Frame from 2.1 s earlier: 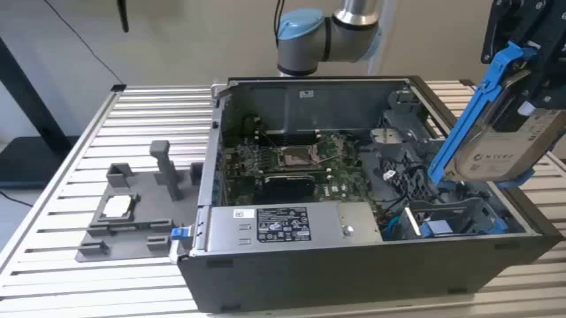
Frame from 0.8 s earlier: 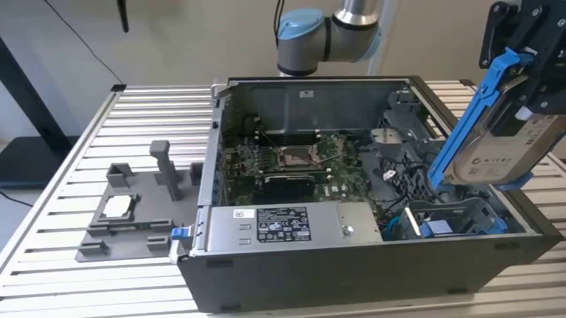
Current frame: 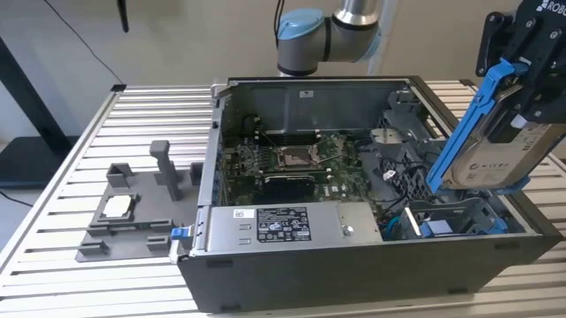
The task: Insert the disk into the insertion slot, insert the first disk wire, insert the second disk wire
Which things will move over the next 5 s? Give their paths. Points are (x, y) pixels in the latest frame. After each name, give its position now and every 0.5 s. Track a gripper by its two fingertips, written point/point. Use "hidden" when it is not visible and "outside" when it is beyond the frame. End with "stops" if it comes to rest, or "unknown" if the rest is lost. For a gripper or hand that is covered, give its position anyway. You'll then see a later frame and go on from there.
hard drive in blue caddy: (511, 134) (510, 137) (507, 142) (504, 147) (501, 151) (499, 152) (496, 154) (494, 156) (492, 158) (490, 160) (488, 163)
gripper: (484, 126)/(498, 139) (483, 129)/(496, 143) (481, 132)/(494, 146) (478, 136)/(491, 150) (476, 140)/(488, 154) (474, 143)/(486, 157) (472, 144)/(484, 158) (470, 145)/(482, 159) (467, 146)/(479, 160) (465, 149)/(477, 162) (463, 152)/(475, 165)

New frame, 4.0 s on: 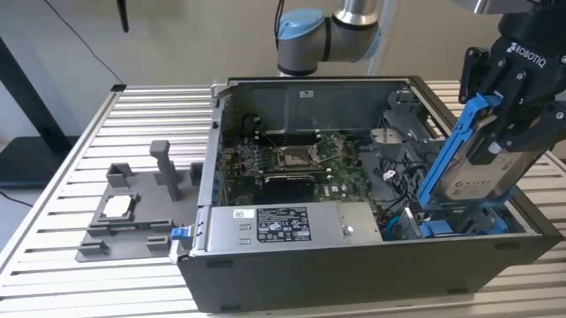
hard drive in blue caddy: (492, 158) (490, 160) (488, 163) (486, 165) (484, 167) (483, 169) (481, 172) (480, 174) (478, 176) (476, 179) (473, 183)
gripper: (467, 146)/(479, 160) (465, 149)/(477, 162) (463, 152)/(475, 165) (461, 155)/(473, 168) (460, 156)/(471, 170) (459, 159)/(470, 172) (458, 161)/(469, 175) (457, 162)/(468, 176) (456, 165)/(466, 178) (454, 167)/(464, 181) (451, 172)/(461, 185)

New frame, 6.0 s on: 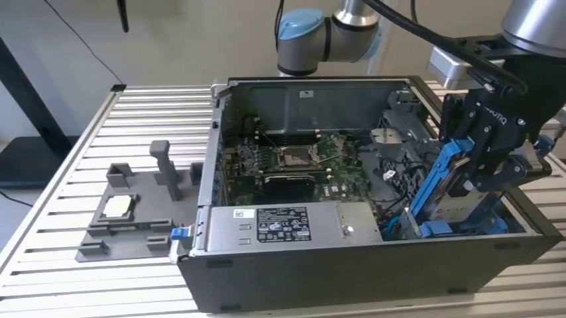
hard drive in blue caddy: (469, 189) (469, 189) (467, 192) (463, 197) (463, 198) (462, 199) (461, 201) (460, 202) (443, 229) (438, 238) (438, 238)

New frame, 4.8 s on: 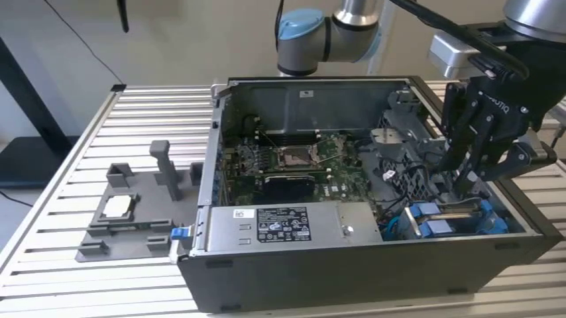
gripper: (448, 168)/(460, 186) (448, 167)/(461, 185) (455, 166)/(468, 183) (457, 162)/(470, 179) (459, 159)/(472, 175) (460, 159)/(473, 175) (463, 159)/(476, 175) (466, 159)/(479, 175) stops

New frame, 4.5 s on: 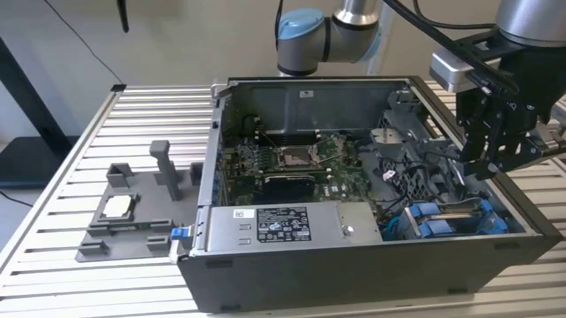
gripper: (467, 159)/(481, 176) (467, 159)/(481, 176) (468, 163)/(478, 174) (468, 166)/(475, 174) (469, 167)/(473, 172) (469, 167)/(473, 172) (466, 169)/(470, 174) (466, 171)/(470, 176) (467, 172)/(471, 177) stops

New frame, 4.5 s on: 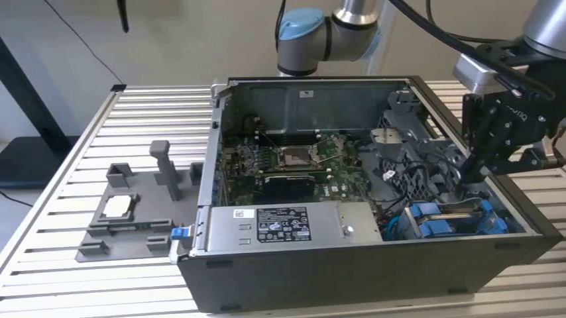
gripper: (467, 174)/(470, 179) (465, 176)/(469, 181) (464, 178)/(468, 183) (464, 180)/(467, 185) (467, 183)/(470, 188) (468, 185)/(471, 190) (468, 185)/(471, 190) (468, 187)/(472, 192) (468, 189)/(471, 194) stops

